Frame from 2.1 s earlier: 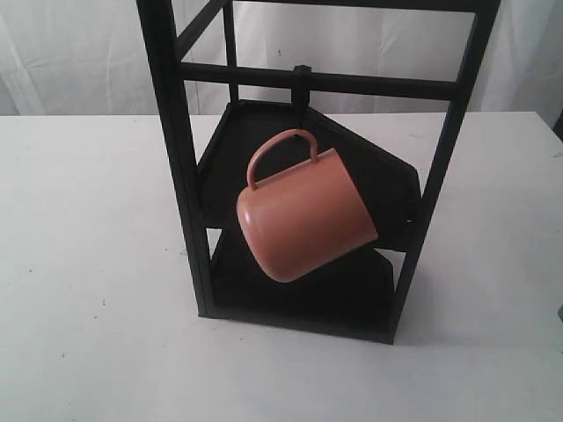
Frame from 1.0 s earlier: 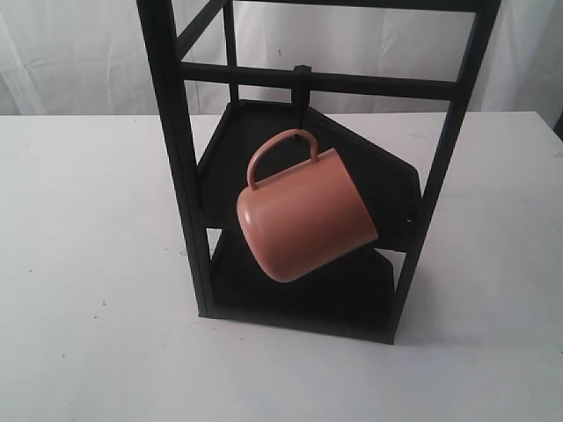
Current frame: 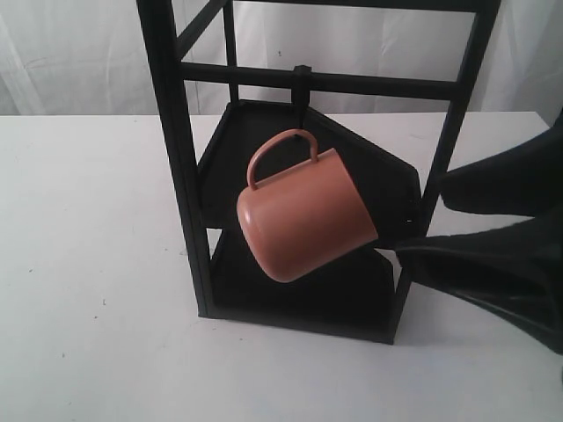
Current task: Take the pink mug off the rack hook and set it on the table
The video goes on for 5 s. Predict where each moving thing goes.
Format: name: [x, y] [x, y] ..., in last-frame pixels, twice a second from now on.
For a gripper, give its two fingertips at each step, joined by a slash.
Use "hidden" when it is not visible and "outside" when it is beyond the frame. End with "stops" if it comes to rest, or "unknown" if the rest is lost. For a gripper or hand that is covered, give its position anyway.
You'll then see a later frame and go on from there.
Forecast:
pink mug: [305, 211] [305, 211] [305, 211] [305, 211] [305, 211] [292, 207] [281, 209] [284, 207] [295, 193] [294, 175] [287, 190]
robot's right gripper: [400, 265]/[438, 194] [371, 242]/[411, 182] [355, 249]/[395, 190] [340, 238]/[379, 184] [329, 220]/[368, 174] [293, 256]/[325, 204] [265, 285]/[295, 229] [264, 254]/[282, 227] [274, 237]/[279, 230] [269, 225]/[275, 217] [261, 250]/[266, 240]

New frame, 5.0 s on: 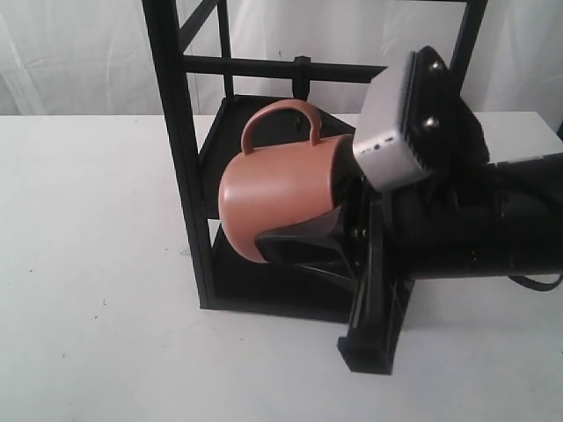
pink mug: [287, 190] [281, 322] [299, 360] [297, 408] [306, 380] [302, 380] [283, 392] [290, 394] [296, 387] [300, 378] [300, 376]
robot's right gripper: [261, 250]/[266, 240] [289, 396]/[288, 380] outside/[317, 414] outside [324, 416]/[324, 405] [314, 420]/[315, 410] outside outside outside/[301, 416] outside/[302, 416] outside/[304, 402]

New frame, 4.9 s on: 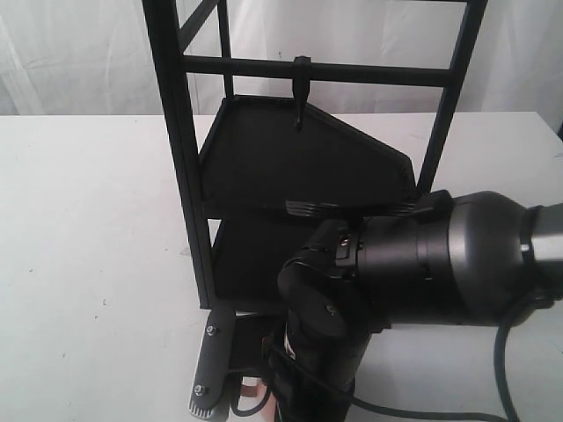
robot's right gripper: outside/[305, 402] outside/[301, 391] outside/[296, 372] [284, 409]/[292, 351] [281, 386]/[291, 325] [291, 359]/[307, 297] [320, 298]/[320, 297] [311, 208]/[311, 208] [337, 165]/[337, 164] [332, 127]/[332, 127] [466, 125]/[466, 125]

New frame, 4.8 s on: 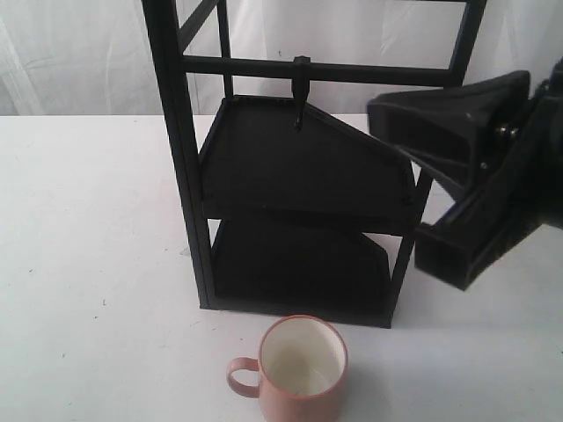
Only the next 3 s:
robot's right gripper: [385, 108]/[385, 108] [557, 181]/[557, 181] outside outside outside stops

